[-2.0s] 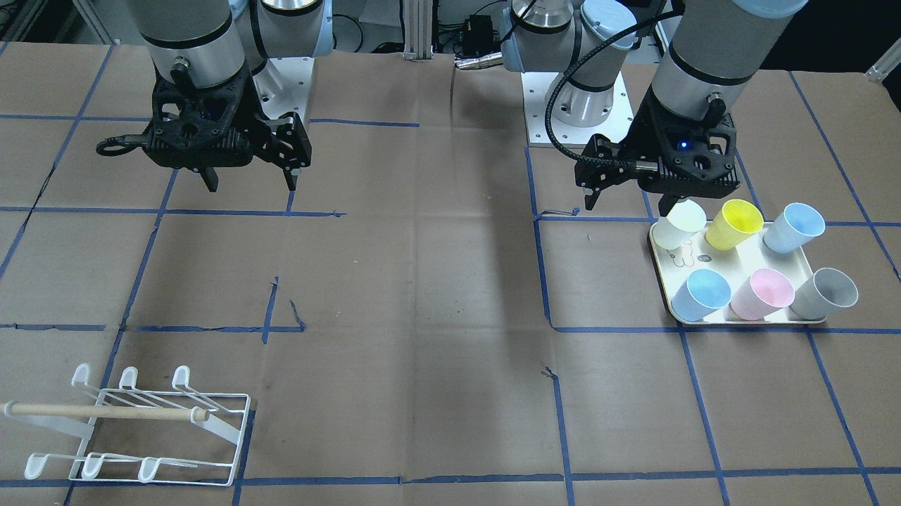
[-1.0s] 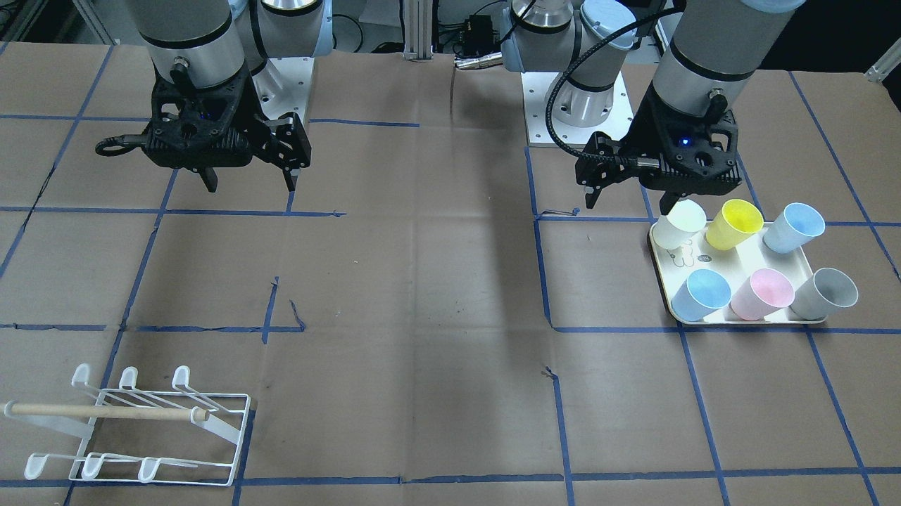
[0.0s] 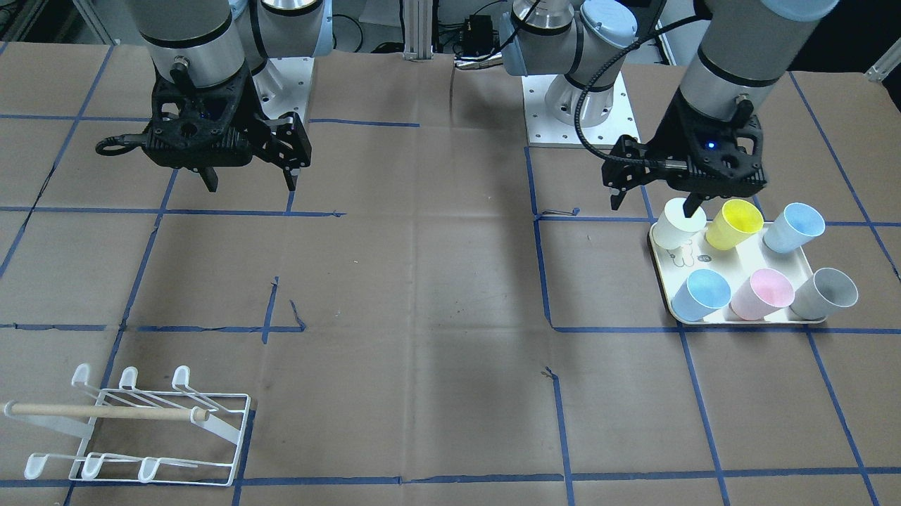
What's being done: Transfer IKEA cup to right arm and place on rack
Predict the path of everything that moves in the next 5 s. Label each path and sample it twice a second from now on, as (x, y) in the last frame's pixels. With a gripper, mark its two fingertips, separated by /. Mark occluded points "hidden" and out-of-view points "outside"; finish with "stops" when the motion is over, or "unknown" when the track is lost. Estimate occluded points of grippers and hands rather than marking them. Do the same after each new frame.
light blue cup: (701, 295) (701, 295) (701, 295) (701, 295) (701, 295) (701, 295) (701, 295) (705, 293) (727, 285) (740, 282) (753, 279)
robot's left gripper: (680, 213)/(614, 206) (757, 213)/(698, 208) (770, 227)/(714, 223) (739, 260)/(688, 258) (716, 284)/(668, 283) (713, 290)/(665, 290) (708, 292)/(668, 291) (691, 293)/(690, 293) (714, 275)/(713, 275) (749, 240)/(747, 240) (743, 254)/(741, 254)
robot's right gripper: (290, 185)/(218, 185) (290, 185)/(218, 185) (290, 184)/(218, 184) (289, 185)/(217, 184) (290, 184)/(218, 184) (292, 185)/(220, 185) (291, 202)/(216, 203) (313, 227)/(239, 234) (368, 227)/(298, 247) (372, 238)/(322, 249) (386, 221)/(353, 241)

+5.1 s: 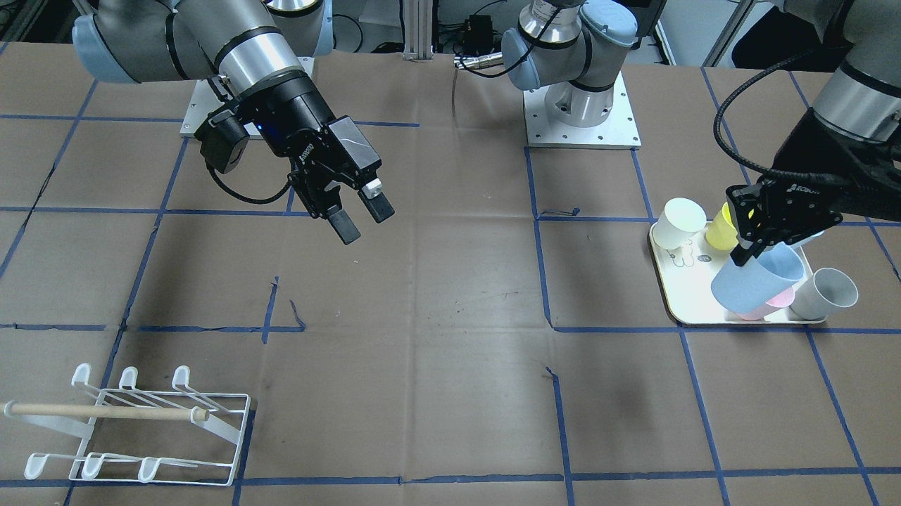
light blue cup: (756, 278) (664, 292) (572, 306) (515, 305) (471, 298) (448, 295) stops
robot's left gripper: (738, 263)/(736, 263) (666, 295)/(664, 294) (564, 281)/(563, 279) (476, 276)/(475, 275) (446, 266)/(445, 264) stops
robot's right gripper: (385, 221)/(355, 241) (374, 221)/(364, 248) (372, 224)/(366, 253) (376, 234)/(369, 261) (372, 250)/(369, 270) (373, 271)/(375, 281) (408, 274)/(407, 280) (430, 285)/(429, 289) (441, 303)/(439, 305) (449, 314)/(445, 314) (452, 317)/(449, 316)

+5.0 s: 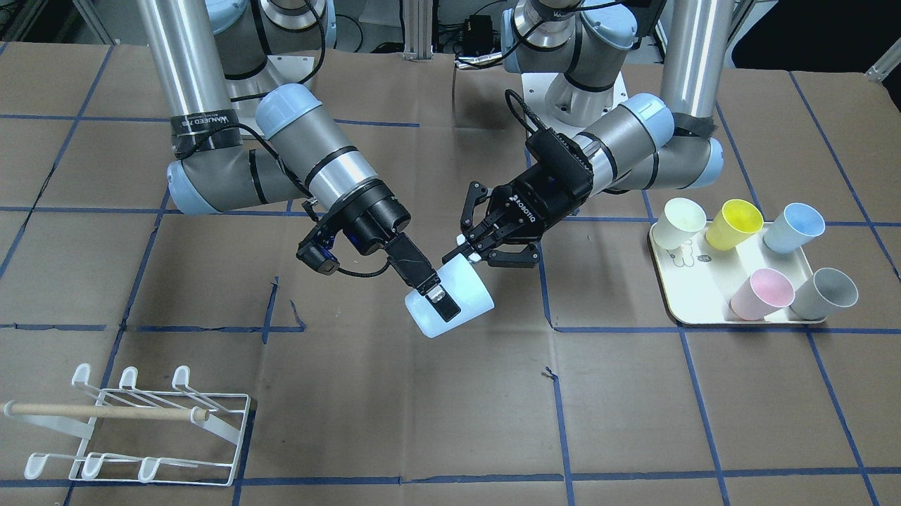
light blue cup: (449, 297) (448, 297) (447, 297) (446, 297) (342, 349) (226, 410) (122, 475) (117, 484) (127, 480) (138, 475) (152, 473)
robot's left gripper: (446, 267)/(445, 265) (446, 267)/(444, 265) (462, 281)/(436, 247) (497, 288)/(450, 232) (577, 307)/(523, 252) (654, 383)/(587, 338) (678, 414)/(605, 397) (669, 327)/(600, 322) (672, 226)/(602, 224) (659, 196)/(593, 194) (682, 176)/(621, 174)
robot's right gripper: (452, 316)/(448, 316) (456, 316)/(453, 316) (457, 315)/(453, 315) (450, 319)/(446, 320) (364, 360)/(351, 372) (244, 419)/(188, 438) (145, 496)/outside outside (144, 501)/outside (156, 492)/(94, 504) (167, 482)/(82, 499)

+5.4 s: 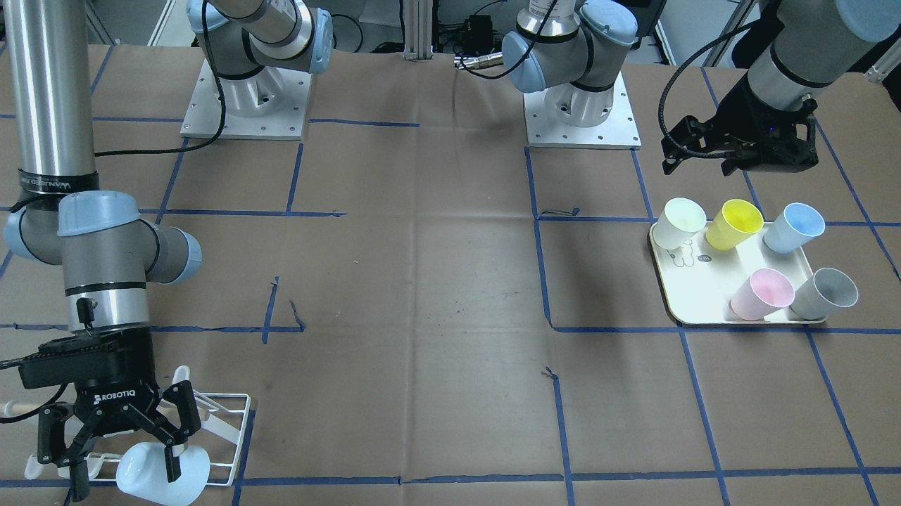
white cup: (680, 224) (680, 224) (680, 224) (680, 224) (680, 224) (680, 224) (694, 226) (735, 224) (779, 226) (764, 284) (721, 338)
robot's left gripper: (719, 171)/(665, 170) (724, 181)/(675, 180) (700, 201)/(655, 200) (681, 218)/(637, 217) (687, 220)/(645, 219) (678, 222)/(658, 221) (677, 221)/(676, 221) (721, 205)/(720, 205) (762, 208)/(761, 207) (753, 252)/(751, 251) (714, 305)/(712, 304)
robot's right gripper: (161, 482)/(72, 500) (172, 455)/(79, 475) (280, 367)/(224, 390) (341, 306)/(320, 333) (344, 290)/(348, 317) (338, 278)/(343, 312) stops

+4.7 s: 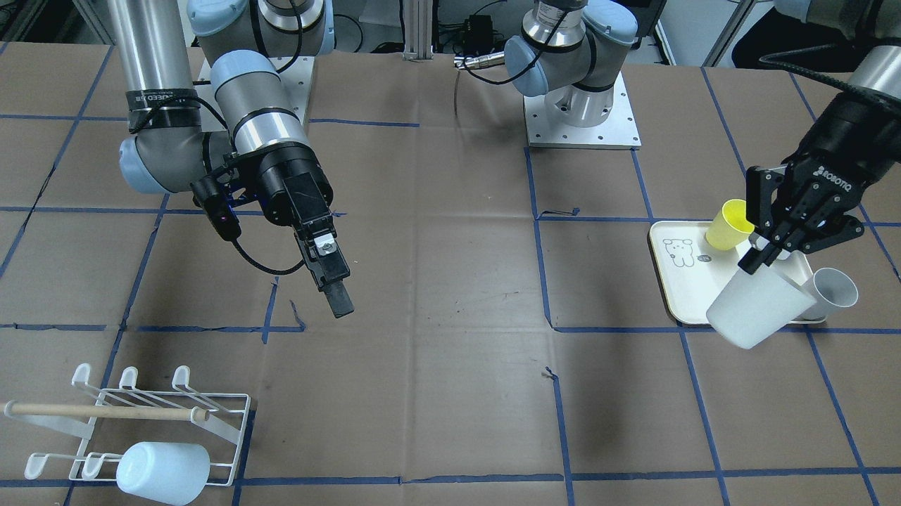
white cup: (759, 305) (701, 357) (613, 366) (562, 353) (526, 334) (490, 315) (484, 313) stops
robot's left gripper: (747, 271)/(746, 271) (682, 323)/(680, 322) (588, 330)/(586, 328) (526, 289)/(525, 288) (500, 282)/(499, 281) (484, 280)/(483, 279) stops
robot's right gripper: (338, 279)/(343, 313) (339, 282)/(344, 315) (345, 312)/(349, 335) (347, 334)/(350, 345) (356, 343)/(360, 348) (398, 337)/(400, 340) (430, 341)/(431, 341) (443, 337)/(444, 337) (454, 335)/(456, 333) (468, 338)/(469, 335) (474, 337)/(473, 334)

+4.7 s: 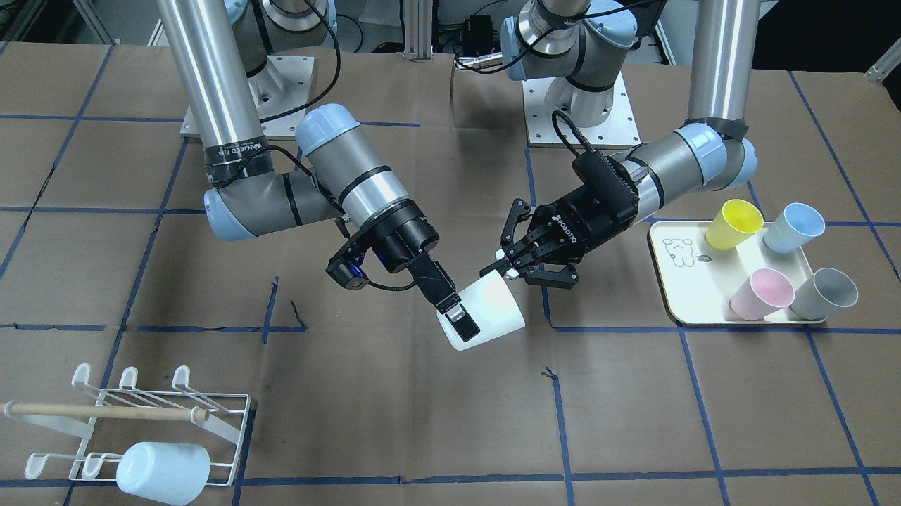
white cup: (481, 312) (482, 312) (483, 312) (484, 310) (471, 318) (456, 328) (363, 366) (256, 404) (123, 426) (56, 437) hidden
robot's left gripper: (483, 280)/(482, 278) (483, 279)/(482, 278) (483, 279)/(482, 277) (489, 287)/(478, 271) (529, 302)/(489, 245) (595, 302)/(547, 242) (637, 358)/(574, 292) (706, 423)/(615, 377) (718, 351)/(641, 340) (683, 247)/(616, 247) (660, 225)/(594, 228)
robot's right gripper: (471, 338)/(471, 335) (478, 336)/(476, 333) (485, 337)/(482, 335) (486, 335)/(484, 334) (485, 335)/(483, 334) (460, 351)/(461, 350) (360, 400)/(357, 404) (270, 423)/(236, 436) (92, 456)/(24, 465) outside outside

